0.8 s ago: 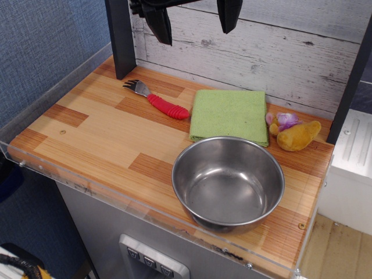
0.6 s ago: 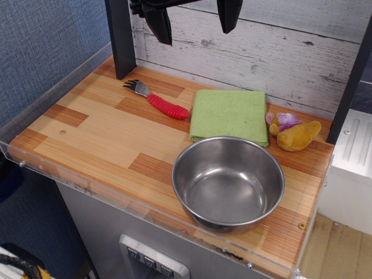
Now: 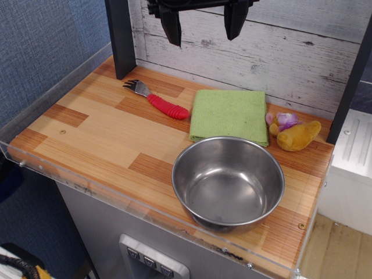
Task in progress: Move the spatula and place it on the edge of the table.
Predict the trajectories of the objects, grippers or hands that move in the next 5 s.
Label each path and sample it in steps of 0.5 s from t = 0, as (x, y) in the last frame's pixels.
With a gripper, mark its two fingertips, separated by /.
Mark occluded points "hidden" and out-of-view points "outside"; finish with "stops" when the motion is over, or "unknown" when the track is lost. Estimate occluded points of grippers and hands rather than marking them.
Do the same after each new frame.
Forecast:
red-handled fork: (158, 101) (158, 101) (158, 101) (158, 101) (158, 101) (158, 101) (158, 99) (160, 99) (164, 101) (158, 83) (132, 81)
black robot gripper: (177, 46)/(232, 40) (170, 74)/(209, 54) (172, 90)/(198, 67) (164, 96)/(184, 74) (153, 101)/(173, 81) (153, 113)/(173, 94) (158, 114)/(173, 99) (165, 110)/(175, 100) (168, 112)/(179, 102) (160, 95)/(173, 84) (133, 95)/(149, 82)

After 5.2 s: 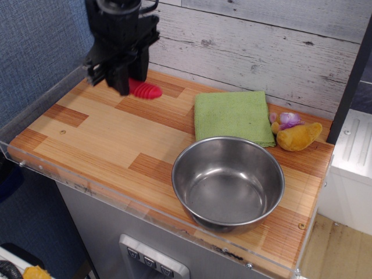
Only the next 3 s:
red-handled fork: (122, 80) (110, 116) (106, 146) (109, 156) (112, 161) stops
black robot gripper: (123, 95)/(139, 81) (112, 131)/(128, 117) (108, 163)/(124, 149) (111, 173)/(128, 160) (114, 177)/(130, 164) (107, 177)/(138, 156) (110, 145)/(147, 121)

